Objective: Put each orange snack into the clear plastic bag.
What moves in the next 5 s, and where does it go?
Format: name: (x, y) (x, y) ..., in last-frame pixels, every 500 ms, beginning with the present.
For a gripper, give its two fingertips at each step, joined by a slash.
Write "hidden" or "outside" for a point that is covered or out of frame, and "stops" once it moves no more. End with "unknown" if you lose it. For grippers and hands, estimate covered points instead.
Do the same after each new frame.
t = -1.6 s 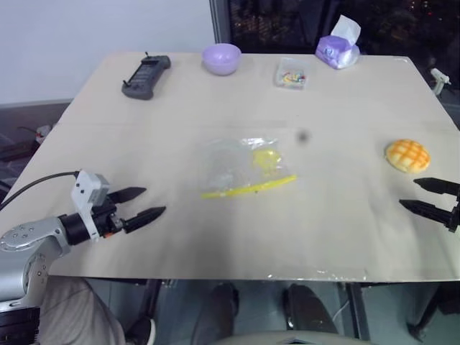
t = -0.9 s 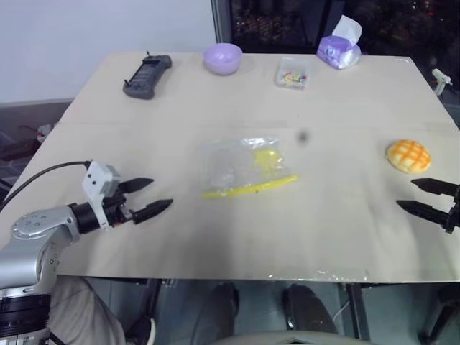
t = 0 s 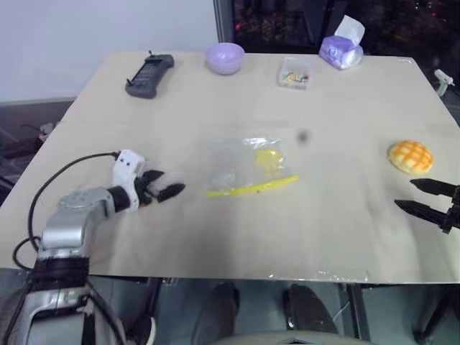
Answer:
clear zip bag with yellow seal: (244, 167) (248, 167) (253, 166) (260, 165) (267, 164) (274, 164) (278, 163) (279, 163) (282, 162) (290, 160) (297, 159)
round orange bun: (410, 157) (412, 159) (413, 161) (414, 162) (415, 162) stops
left gripper: (165, 172)/(185, 185) (202, 166)/(213, 172) (232, 161)/(235, 161) (232, 163)/(235, 163) (232, 164)/(234, 164) (237, 162)/(239, 162) (235, 155)/(237, 155) (234, 139)/(237, 139) (255, 144)/(258, 144) (261, 138)/(263, 138) (266, 134)/(268, 134)
right gripper: (410, 180)/(394, 201) (411, 180)/(395, 201) (412, 181)/(396, 201) (412, 182)/(395, 201) (411, 183)/(394, 202) (410, 185)/(394, 205) (410, 186)/(393, 205) (410, 185)/(392, 204) (398, 182)/(381, 203) (368, 176)/(352, 201) (340, 170)/(327, 196)

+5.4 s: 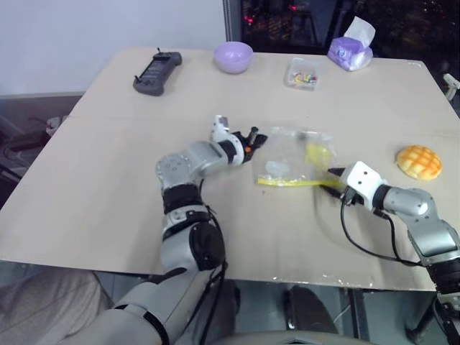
clear zip bag with yellow seal: (298, 157) (293, 153) (286, 134) (280, 127) (285, 121) (285, 128) (289, 132) (293, 135) (294, 137) (296, 139) (297, 140)
round orange bun: (419, 162) (415, 160) (419, 162) (417, 160) (415, 160) hidden hidden hidden hidden (410, 157) (410, 157)
left gripper: (266, 137)/(268, 137) (257, 136)/(260, 137) (228, 70)/(241, 76) (258, 142)/(261, 157) (270, 124)/(274, 139) (270, 126)/(273, 138) (271, 129)/(272, 138) (272, 132)/(271, 137) (271, 135)/(271, 140) (273, 137)/(275, 141) (280, 139)/(281, 142)
right gripper: (327, 170)/(319, 185) (328, 163)/(326, 167) (326, 151)/(324, 154) (318, 145)/(316, 149) (316, 145)/(314, 149) (319, 143)/(314, 152) (321, 141)/(313, 155) (323, 139)/(313, 157) (311, 137)/(306, 146) (304, 136)/(302, 138) (305, 133)/(299, 145)

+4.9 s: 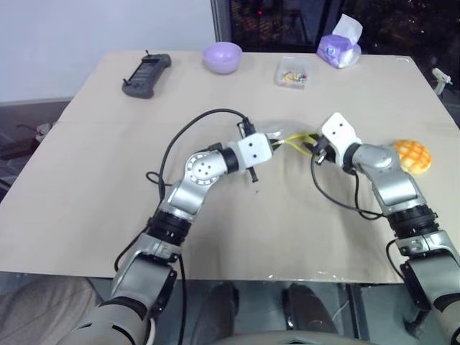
clear zip bag with yellow seal: (296, 139) (300, 142) (304, 136) (306, 134) (306, 134) (307, 135) (311, 140) (307, 139) (306, 141) (310, 146) (311, 147)
round orange bun: (410, 157) (410, 157) (411, 157) (412, 157) (408, 155) (364, 124) (335, 142) (324, 144) (312, 141) (307, 148) (308, 149)
left gripper: (280, 140)/(281, 143) (280, 137)/(282, 140) (277, 131)/(279, 135) (275, 129)/(276, 133) (275, 129)/(276, 133) (276, 130)/(278, 134) (280, 133)/(281, 136) (291, 142)/(292, 146) (297, 147)/(297, 152) (293, 143)/(294, 148) (292, 142)/(293, 147)
right gripper: (305, 134)/(301, 143) (302, 127)/(292, 155) (368, 130)/(359, 138) (397, 147)/(392, 144) (402, 156)/(398, 152) (367, 121)/(363, 124) (339, 137)/(335, 143) (327, 140)/(324, 143) (314, 140)/(309, 147) (349, 148)/(339, 161) (349, 148)/(337, 167)

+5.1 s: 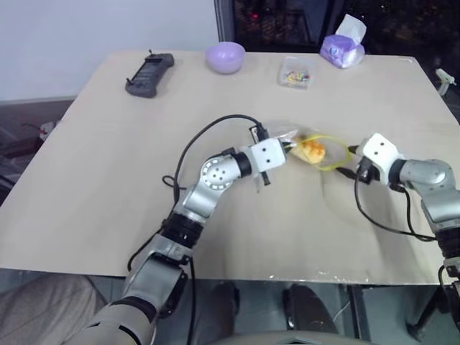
clear zip bag with yellow seal: (311, 147) (308, 146) (317, 115) (308, 145) (315, 151) (315, 155) stops
round orange bun: (308, 149) (308, 149) (317, 121) (310, 146) (306, 153) (309, 154) stops
left gripper: (292, 142)/(293, 147) (292, 142)/(293, 147) (284, 93)/(285, 97) (278, 130)/(280, 134) (282, 139)/(284, 142) (287, 139)/(288, 144) stops
right gripper: (347, 148)/(335, 168) (341, 154)/(339, 157) (356, 98)/(354, 101) (344, 142)/(342, 145) (359, 149)/(353, 165) (311, 133)/(306, 153) (295, 134)/(290, 154) (291, 137)/(286, 157) (286, 144)/(285, 147) (287, 144)/(286, 147) (297, 142)/(296, 146)

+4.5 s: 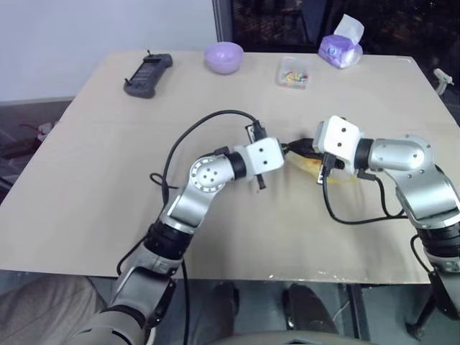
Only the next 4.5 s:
clear zip bag with yellow seal: (315, 159) (315, 158) (316, 157) (313, 156) (308, 158) (303, 161) (302, 162) (301, 158) (300, 151) (299, 144)
round orange bun: (307, 157) (308, 157) (310, 156) (309, 155) (307, 155) (303, 160) (301, 161) (300, 157) (300, 151) (300, 145)
left gripper: (289, 144)/(290, 149) (289, 142)/(290, 146) (290, 139)/(291, 143) (284, 139)/(287, 143) (279, 145)/(283, 149) (275, 150)/(280, 153) (276, 150)/(281, 154) (274, 144)/(278, 148) (270, 135)/(274, 138) (266, 125)/(270, 129)
right gripper: (287, 144)/(286, 147) (297, 142)/(296, 146) (307, 140)/(306, 144) (306, 140)/(304, 147) (296, 141)/(291, 155) (286, 149)/(284, 155) (287, 152)/(285, 156) (299, 153)/(297, 157) (314, 150)/(313, 154) (330, 147)/(328, 150)

